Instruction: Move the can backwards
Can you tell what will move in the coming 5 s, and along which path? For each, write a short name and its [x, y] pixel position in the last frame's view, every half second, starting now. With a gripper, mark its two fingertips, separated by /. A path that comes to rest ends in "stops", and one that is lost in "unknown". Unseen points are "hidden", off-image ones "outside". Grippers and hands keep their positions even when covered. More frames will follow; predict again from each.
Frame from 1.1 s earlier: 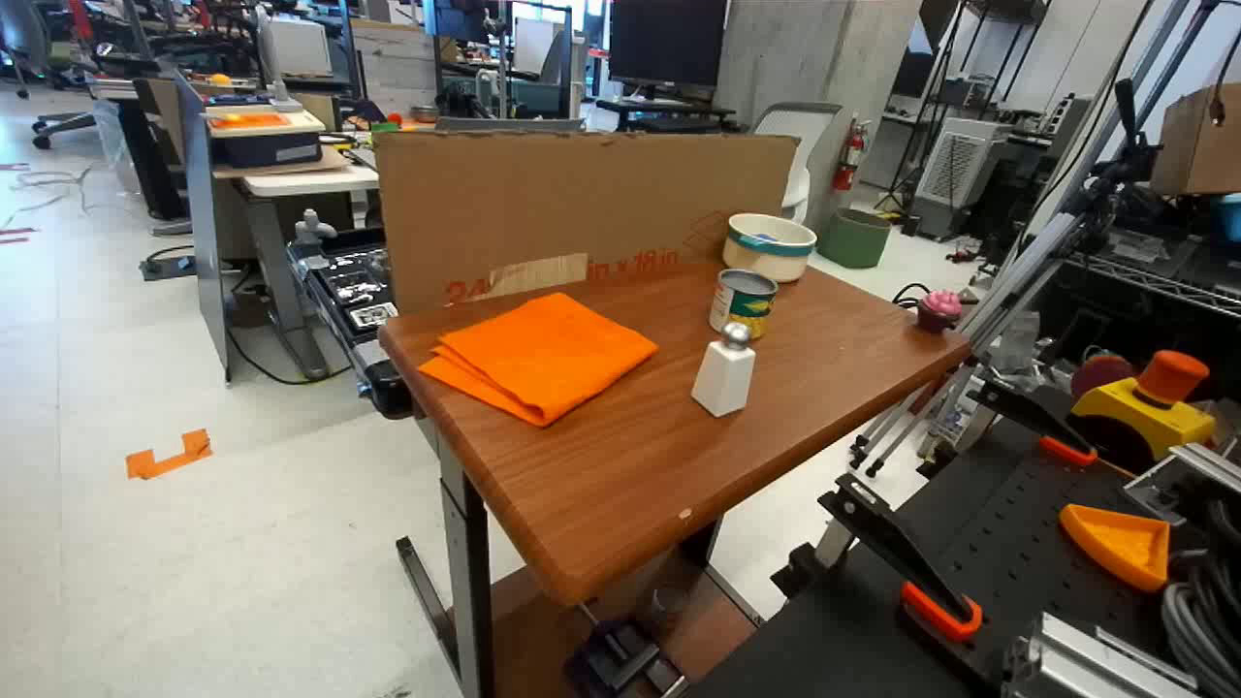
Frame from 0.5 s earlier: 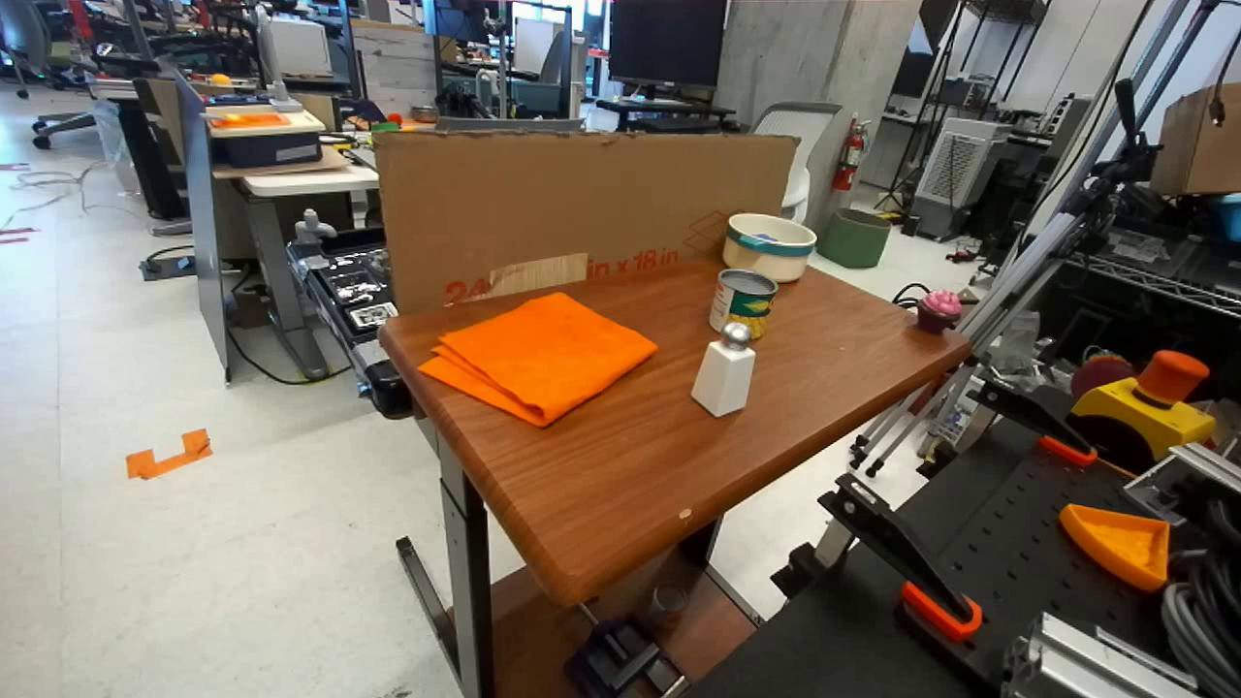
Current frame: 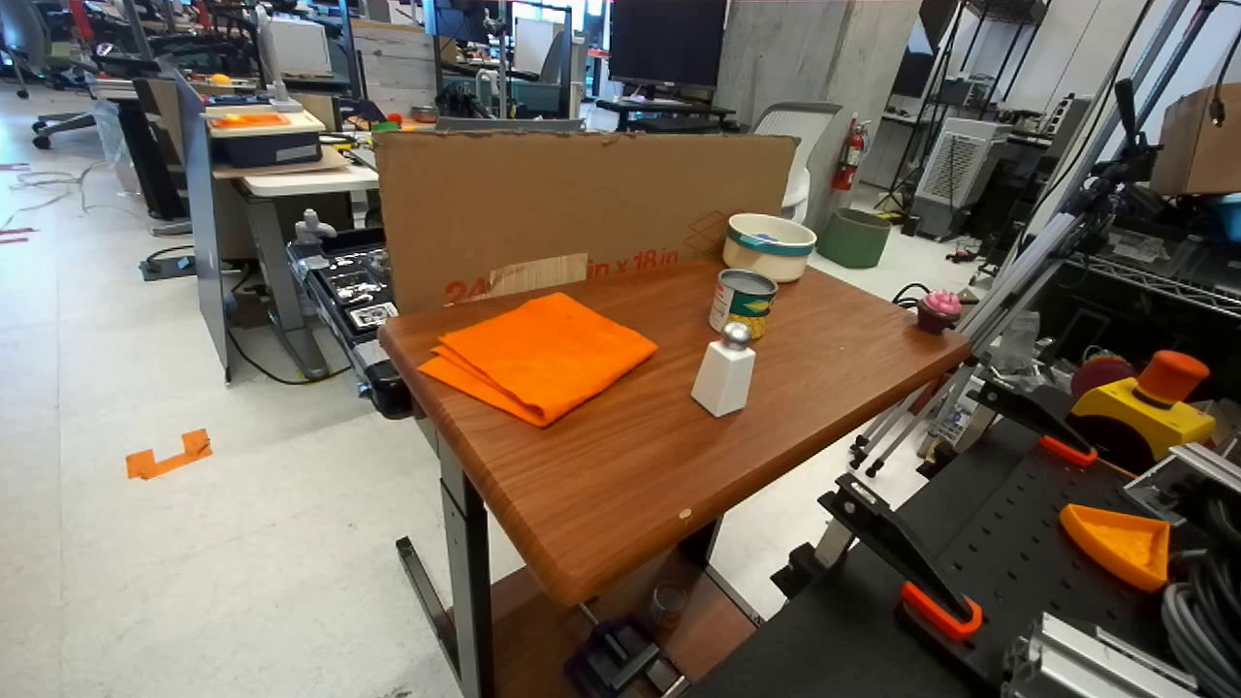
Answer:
small tin can: [743, 304] [743, 304] [743, 304] [743, 304] [743, 304] [743, 304] [743, 304] [706, 296] [644, 281] stops
gripper: outside outside [1060, 112]/[1004, 107] [916, 180]/[856, 186] [868, 248]/[811, 261] [840, 291]/[784, 308] [804, 314]/[750, 331] [749, 312]/[696, 327] [673, 276]/[617, 287] [681, 279]/[626, 289] [707, 270]/[653, 277]

